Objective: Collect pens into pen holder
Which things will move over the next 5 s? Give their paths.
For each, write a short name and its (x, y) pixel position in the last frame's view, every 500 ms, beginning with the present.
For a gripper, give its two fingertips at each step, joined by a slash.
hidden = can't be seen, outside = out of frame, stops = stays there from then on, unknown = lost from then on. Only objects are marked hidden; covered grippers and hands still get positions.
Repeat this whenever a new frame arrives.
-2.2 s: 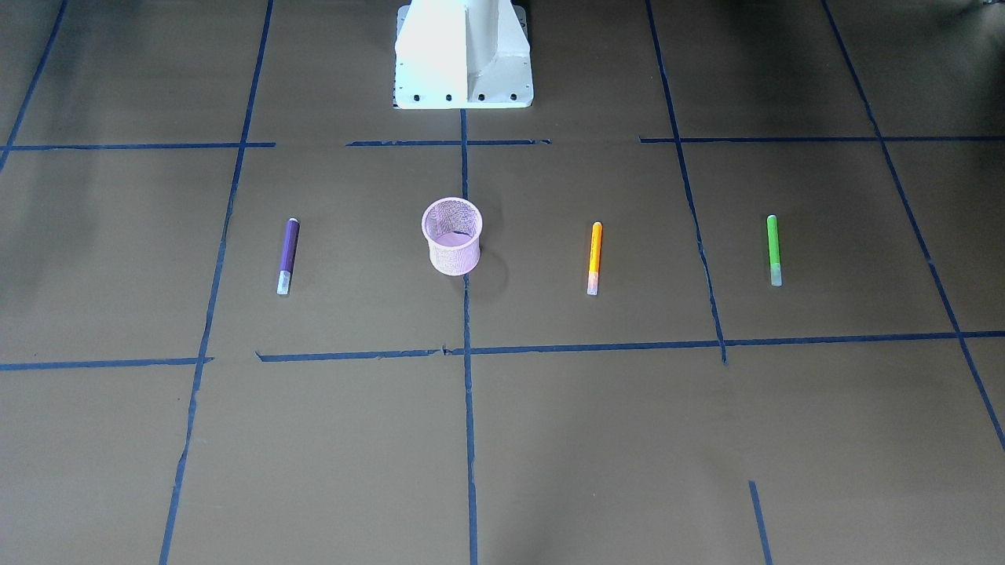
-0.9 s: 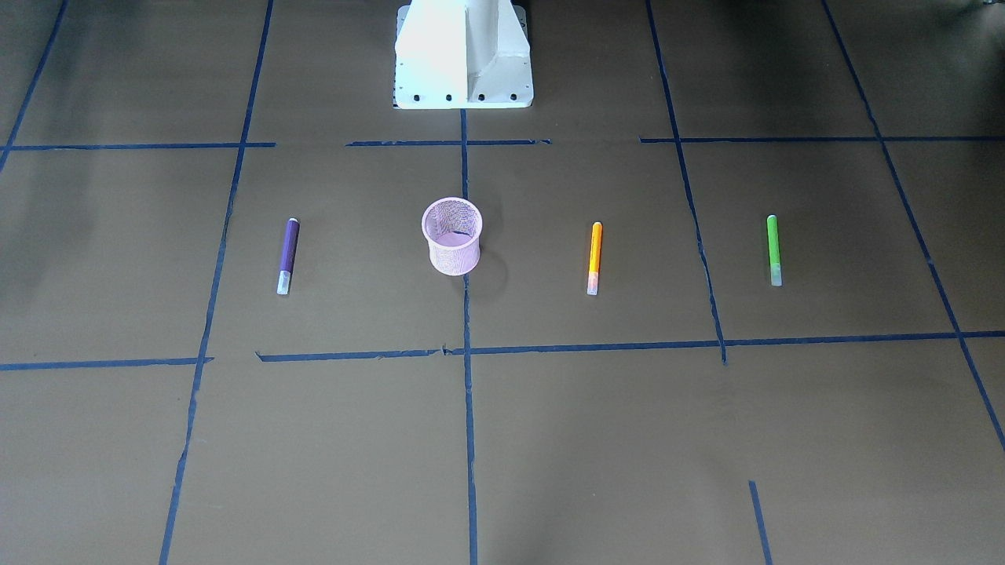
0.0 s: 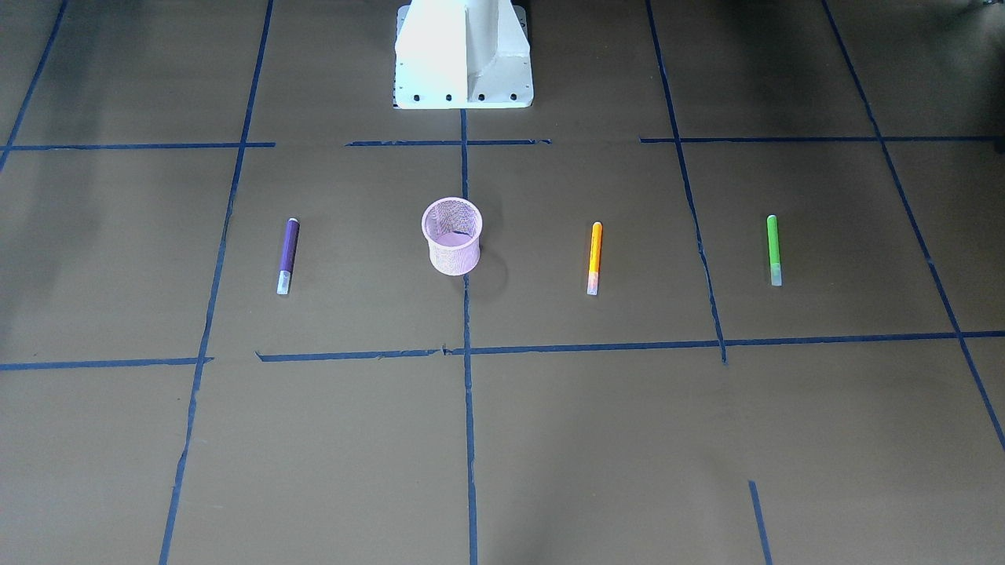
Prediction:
green pen: (774, 250) (774, 250) (774, 250) (774, 250) (774, 250) (768, 250) (761, 251) (686, 247) (616, 235) (551, 221) (506, 210)
robot's left gripper: outside/(985, 153) (952, 201)/(899, 184) (861, 230)/(811, 219) (812, 251)/(762, 243) (801, 256)/(754, 248) (780, 255)/(766, 253) (767, 255)/(758, 253) (697, 255)/(687, 251) (590, 241)/(580, 236) (536, 227)/(525, 223) (499, 212)/(488, 209)

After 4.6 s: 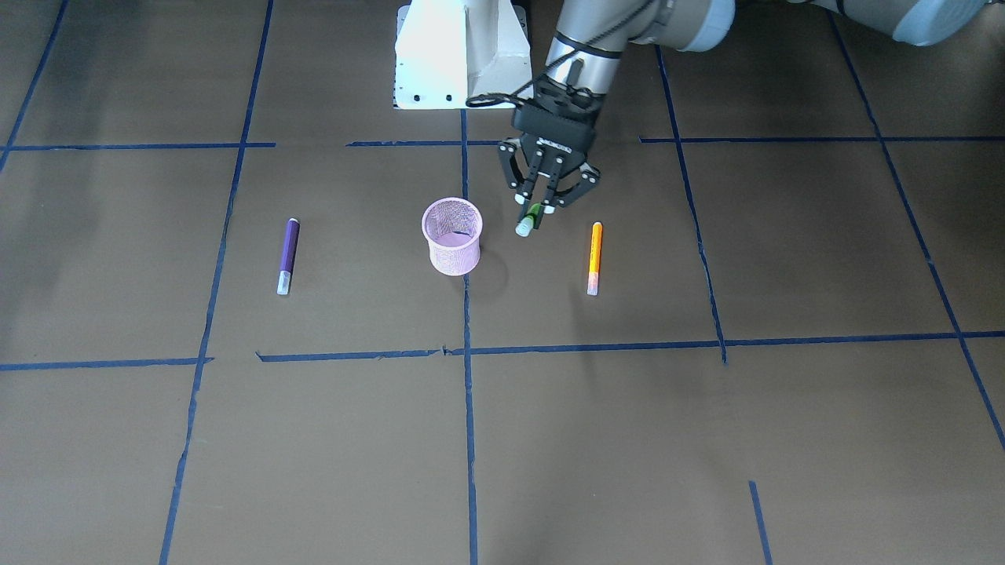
green pen: (532, 217) (495, 207) (464, 203) (454, 213) (454, 229) stops
robot's left gripper: (523, 222)/(512, 218) (491, 210)/(480, 207) (466, 214)/(455, 212) (463, 215)/(444, 212) (475, 206)/(424, 196) (497, 219)/(441, 202) (522, 223)/(463, 204) (523, 222)/(464, 201) (548, 229)/(489, 210) (574, 230)/(516, 213) (577, 229)/(520, 212)

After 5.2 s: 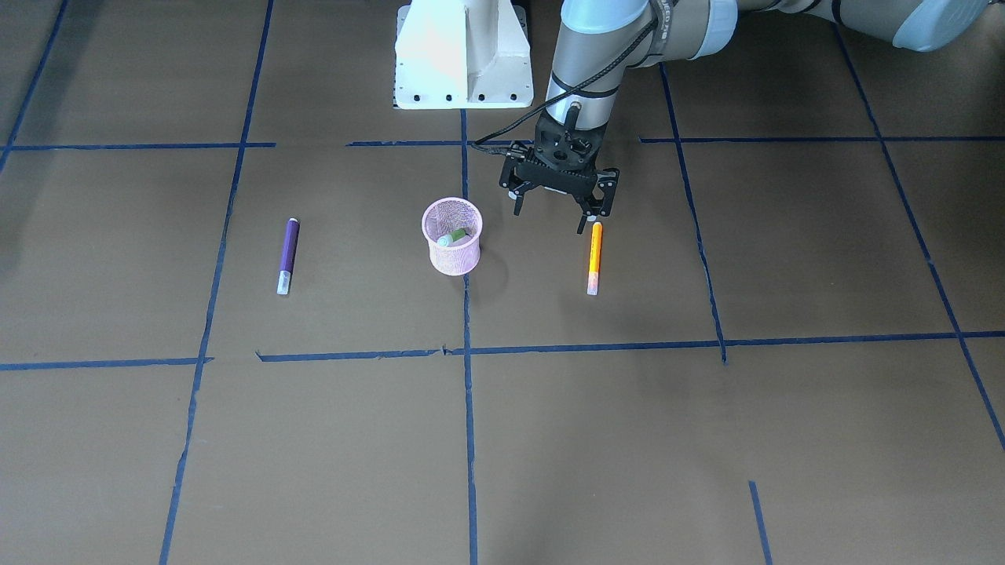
yellow pen: hidden hidden hidden hidden hidden hidden (342, 196) (389, 200) (435, 203) (449, 222) (451, 237)
robot's left gripper: (577, 229)/(520, 212) (576, 228)/(519, 211) (592, 225)/(536, 209) (610, 221)/(553, 206) (639, 205)/(583, 194) (644, 194)/(587, 183) (638, 193)/(582, 182) (631, 194)/(576, 182) (629, 199)/(574, 185) (619, 229)/(567, 213) (621, 252)/(570, 238)
robot's right gripper: outside outside outside outside (145, 233)/(134, 238) (302, 199)/(291, 204) (402, 191)/(390, 195) (443, 206)/(431, 209) (458, 210)/(445, 213) (471, 185)/(432, 195) (431, 161)/(378, 179)

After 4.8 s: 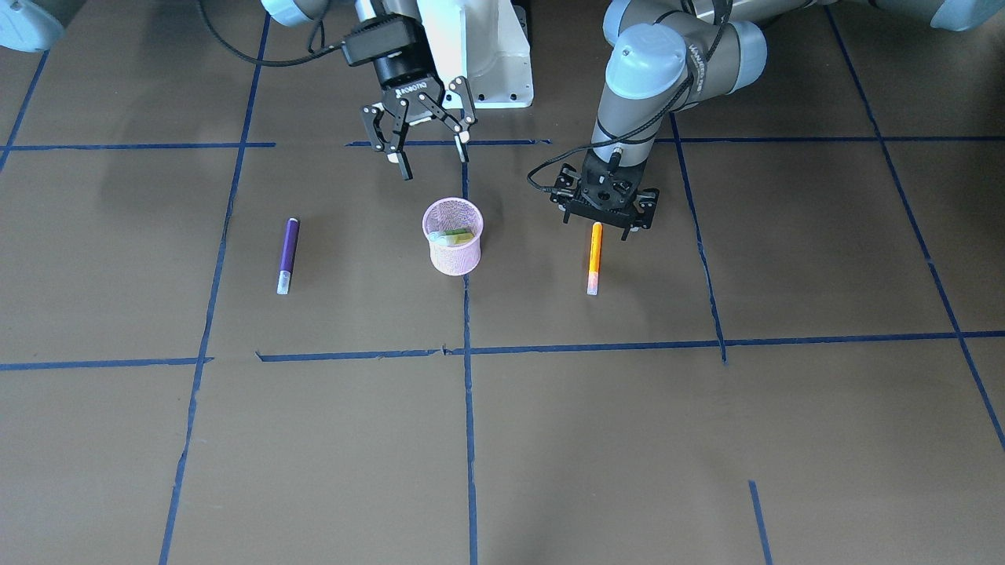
orange pen: (595, 259) (595, 259) (595, 259) (594, 259) (589, 257) (583, 256) (546, 244) (502, 231) (484, 221) (475, 214) (469, 224)
robot's left gripper: (623, 243)/(570, 228) (611, 259)/(563, 247) (610, 263)/(563, 253) (607, 266)/(571, 259) (597, 265)/(581, 262) (587, 263)/(576, 261) (552, 251)/(541, 248) (510, 239)/(499, 236) (476, 218)/(464, 213) stops
robot's right gripper: (452, 159)/(399, 176) (371, 174)/(316, 189) (267, 181)/(207, 188) (249, 180)/(187, 187) (250, 180)/(188, 188) (257, 187)/(196, 194) (275, 198)/(215, 204) (289, 208)/(227, 213) (296, 218)/(235, 223) (300, 223)/(240, 227) (307, 228)/(248, 233)

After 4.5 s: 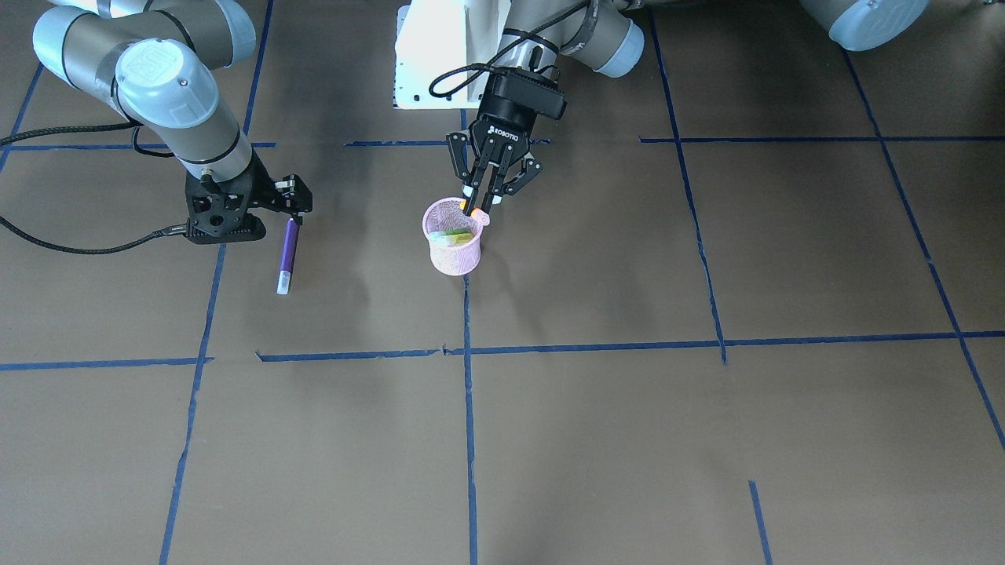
orange pen: (476, 213) (469, 223) (463, 233) (458, 240) stops
purple pen: (287, 256) (287, 256) (287, 256) (288, 256) (290, 256) (292, 256) (300, 252) (342, 230) (378, 214) (405, 208) (424, 203)
robot's left gripper: (481, 222)/(469, 218) (479, 223)/(465, 219) (476, 209)/(439, 197) (493, 199)/(445, 177) (554, 232)/(509, 215) (559, 234)/(515, 217) (561, 235)/(516, 218) (579, 241)/(533, 224) (647, 257)/(597, 245) (691, 247)/(636, 241) (695, 240)/(637, 234)
robot's right gripper: (300, 223)/(239, 227) (307, 228)/(248, 233) (309, 235)/(251, 240) (317, 249)/(260, 253) (318, 262)/(264, 264) (308, 268)/(280, 268) (302, 267)/(291, 267) (338, 251)/(327, 250) (394, 210)/(382, 211) (428, 205)/(416, 206) (432, 211)/(420, 212)

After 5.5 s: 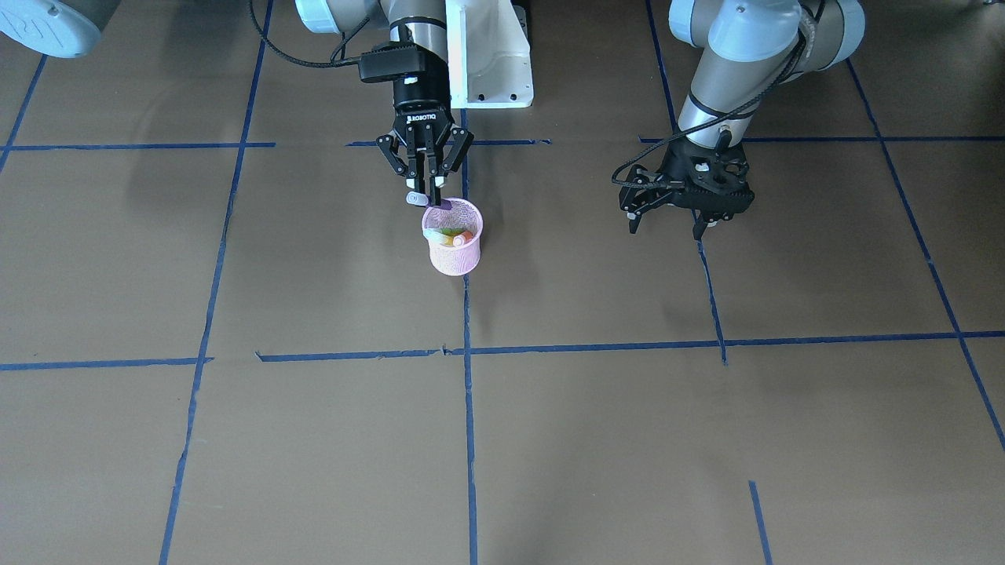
purple pen: (429, 201) (436, 215) (444, 228) (449, 239) stops
robot's left gripper: (692, 236)/(634, 230) (689, 233)/(631, 227) (691, 234)/(632, 226) (748, 241)/(689, 229) (871, 245)/(807, 229) (1003, 222)/(933, 210) outside outside outside stops
robot's right gripper: (436, 208)/(425, 209) (436, 206)/(425, 207) (452, 198)/(404, 202) (398, 177)/(335, 184) (274, 212)/(206, 213) (63, 231)/outside outside outside stops

